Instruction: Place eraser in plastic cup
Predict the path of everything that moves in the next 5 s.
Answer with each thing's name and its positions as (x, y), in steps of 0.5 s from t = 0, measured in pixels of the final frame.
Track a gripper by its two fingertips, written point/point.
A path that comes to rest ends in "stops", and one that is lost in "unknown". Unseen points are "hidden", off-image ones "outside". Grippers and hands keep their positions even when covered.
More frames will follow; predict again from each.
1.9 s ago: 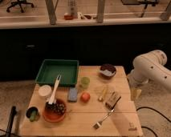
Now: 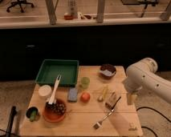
robot's right gripper: (130, 105)/(124, 85) (126, 108)/(119, 90) (124, 110)/(116, 92) (123, 111)/(114, 94) (123, 111)/(112, 95) (123, 111)/(111, 95) (123, 110)/(111, 95) (124, 110)/(111, 96) (124, 110)/(111, 96) (123, 110)/(109, 97) (123, 108)/(109, 97)

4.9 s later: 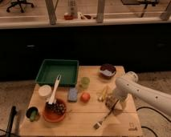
brown rectangular eraser: (113, 100) (114, 101) (114, 101) (114, 101) (111, 96) (105, 91) (100, 87) (96, 85) (94, 84) (92, 83) (90, 82)
robot's right gripper: (123, 109)/(109, 97) (119, 106)/(113, 100) (117, 104)/(116, 103) (117, 101)/(116, 101) (114, 96)/(113, 95) (109, 91)/(107, 91) (101, 86)/(100, 86) (95, 83)/(94, 83) (93, 83)/(92, 83) (88, 84)/(87, 84) (85, 85)/(83, 85)

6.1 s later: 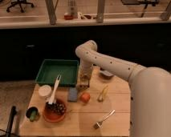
robot's right gripper: (86, 81)/(85, 81) (88, 80)/(85, 80) (93, 80)/(80, 79) (95, 80)/(78, 79) (95, 80)/(78, 79) (95, 80)/(78, 80) (94, 79)/(78, 79) stops

